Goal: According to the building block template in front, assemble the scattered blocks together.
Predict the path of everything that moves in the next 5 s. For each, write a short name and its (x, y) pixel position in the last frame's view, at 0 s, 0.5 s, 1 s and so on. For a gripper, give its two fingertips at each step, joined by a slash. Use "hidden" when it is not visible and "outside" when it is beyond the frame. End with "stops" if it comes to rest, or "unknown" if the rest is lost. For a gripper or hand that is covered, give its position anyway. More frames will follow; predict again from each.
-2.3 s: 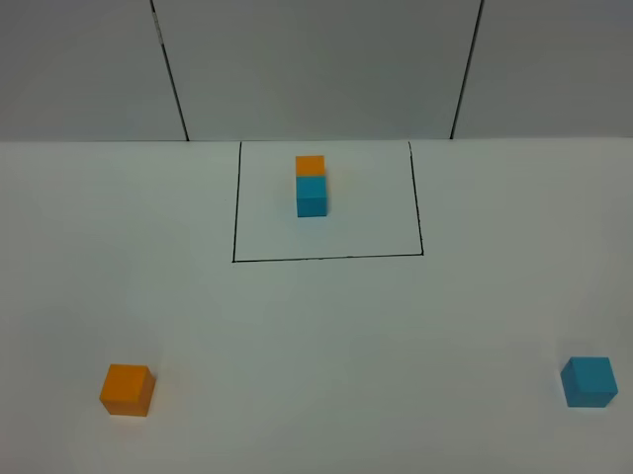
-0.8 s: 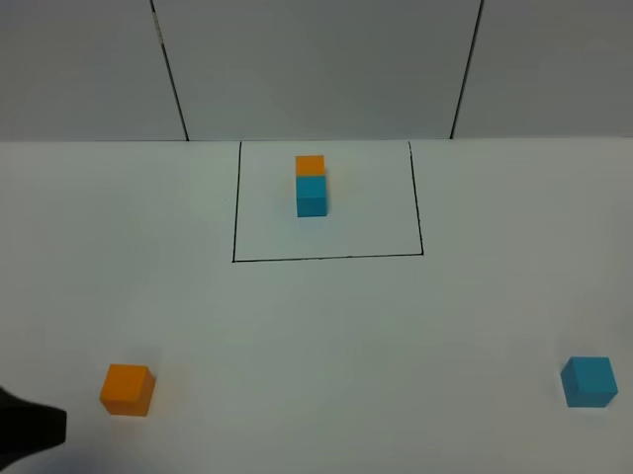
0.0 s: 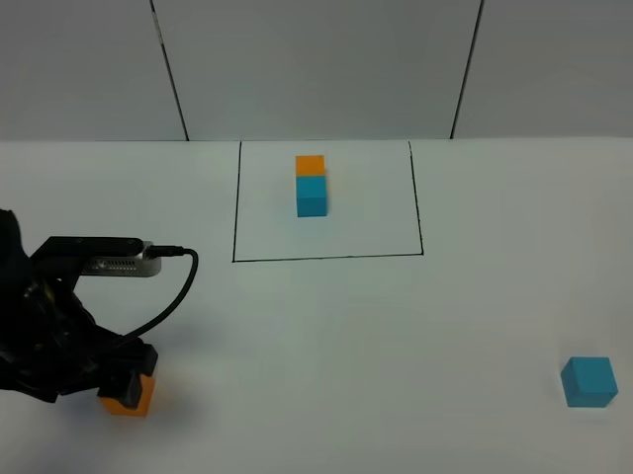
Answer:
orange cube: (128, 390) (128, 390) (128, 390) (128, 390) (128, 390) (123, 384) (148, 342) (198, 282) (246, 283) (284, 283) hidden
left gripper: (133, 407)/(49, 401) (141, 402)/(62, 394) (149, 398)/(74, 388) (155, 396)/(88, 388) (153, 400)/(101, 393) (144, 389)/(99, 382) (162, 355)/(136, 334) (200, 310)/(202, 271) (245, 313)/(250, 272) (282, 315)/(289, 273) (289, 316)/(293, 269)

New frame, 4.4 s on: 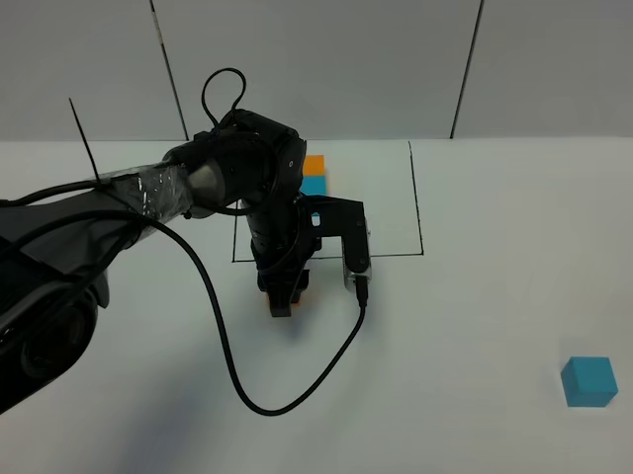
orange cube: (284, 283) hidden hidden hidden hidden (297, 280) stops
left gripper: (281, 315)/(288, 274) (288, 316)/(292, 270) (295, 317)/(297, 266) (301, 318)/(302, 262) (279, 263)/(286, 226) (194, 199)/(202, 171) (59, 169)/(58, 140) (10, 207)/(4, 180) outside outside outside

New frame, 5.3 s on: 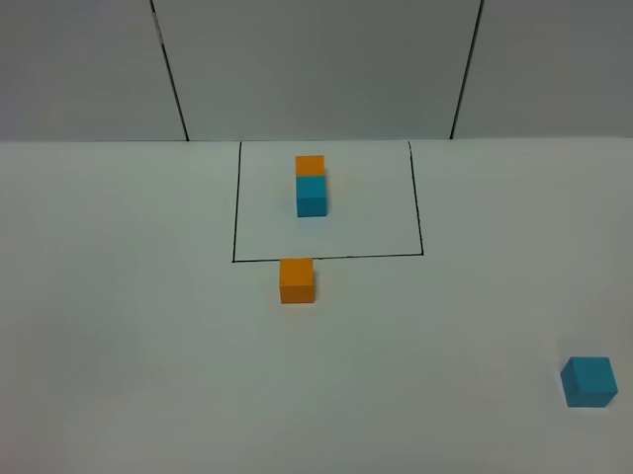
blue cube: (589, 382) (589, 382) (589, 382) (589, 382) (589, 382) (589, 382) (589, 382) (589, 382) (589, 382) (589, 382) (548, 344)
right gripper: outside outside outside outside outside outside (599, 397)/(631, 391) (558, 376)/(631, 370) (547, 384)/(631, 375) (569, 390)/(612, 383) (532, 355)/(566, 339)

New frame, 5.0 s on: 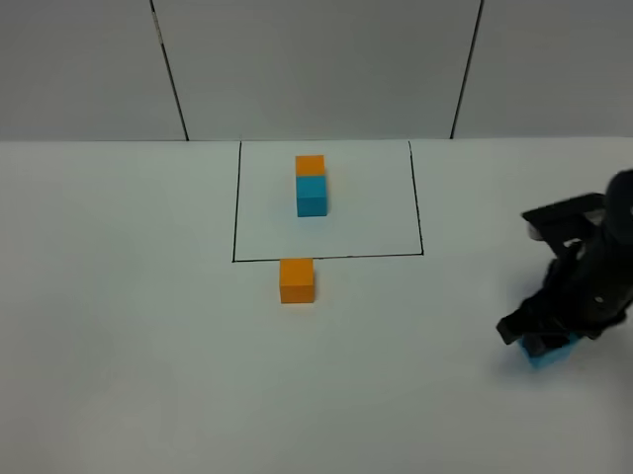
blue cube: (548, 344) (430, 300) (390, 288) (365, 280) (345, 283) (340, 283) (334, 282) (331, 282) (332, 283) (335, 287) (335, 288)
right gripper: (532, 355)/(566, 339) (438, 334)/(433, 292) (400, 316)/(393, 278) (375, 305)/(369, 271) (354, 307)/(350, 271) (349, 308)/(345, 271) (344, 308)/(340, 271) (341, 309)/(337, 271) (342, 310)/(338, 272) (341, 318)/(338, 266) (356, 251)/(366, 212)

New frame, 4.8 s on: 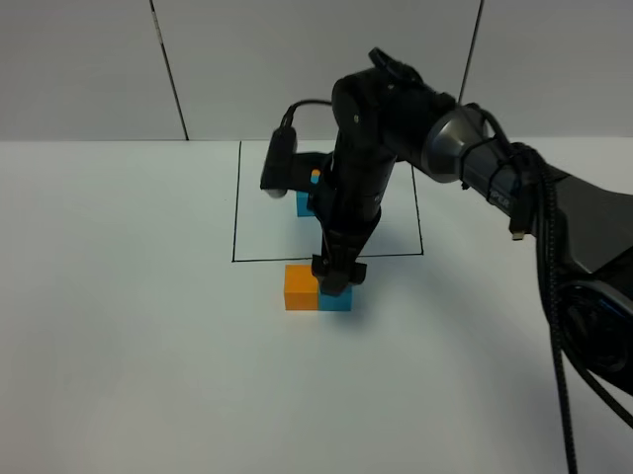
orange cube: (302, 287) (302, 287) (302, 287) (302, 287) (302, 287) (302, 287) (302, 287) (302, 287) (308, 286) (322, 279) (330, 272)
right gripper: (331, 294)/(333, 251) (409, 158)/(436, 128) (464, 272)/(452, 244) (496, 368)/(457, 339) (443, 343)/(413, 314) (349, 306)/(345, 266) (318, 323)/(323, 267) (323, 322)/(324, 274) (317, 311)/(334, 279) (311, 297)/(346, 282) (311, 290)/(350, 288)

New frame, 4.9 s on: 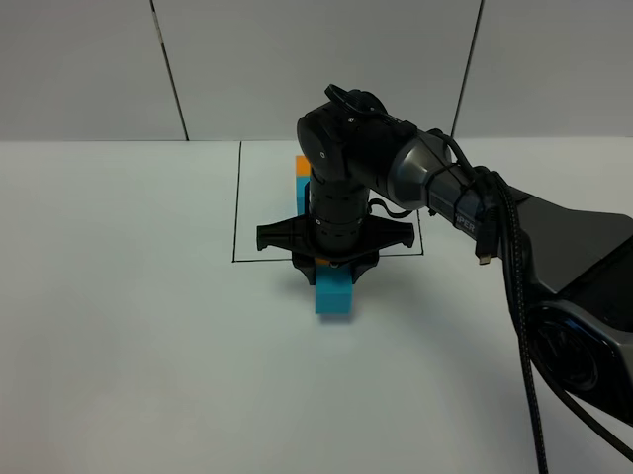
orange cube: (333, 268) (320, 285) (313, 293) stops
blue cube: (333, 290) (322, 311) (315, 321) stops
right gripper: (314, 284)/(353, 282) (302, 306)/(341, 304) (289, 317)/(341, 314) (274, 301)/(353, 293) (321, 253)/(413, 240) (444, 217)/(539, 207) (585, 262)/(619, 258) outside outside outside outside

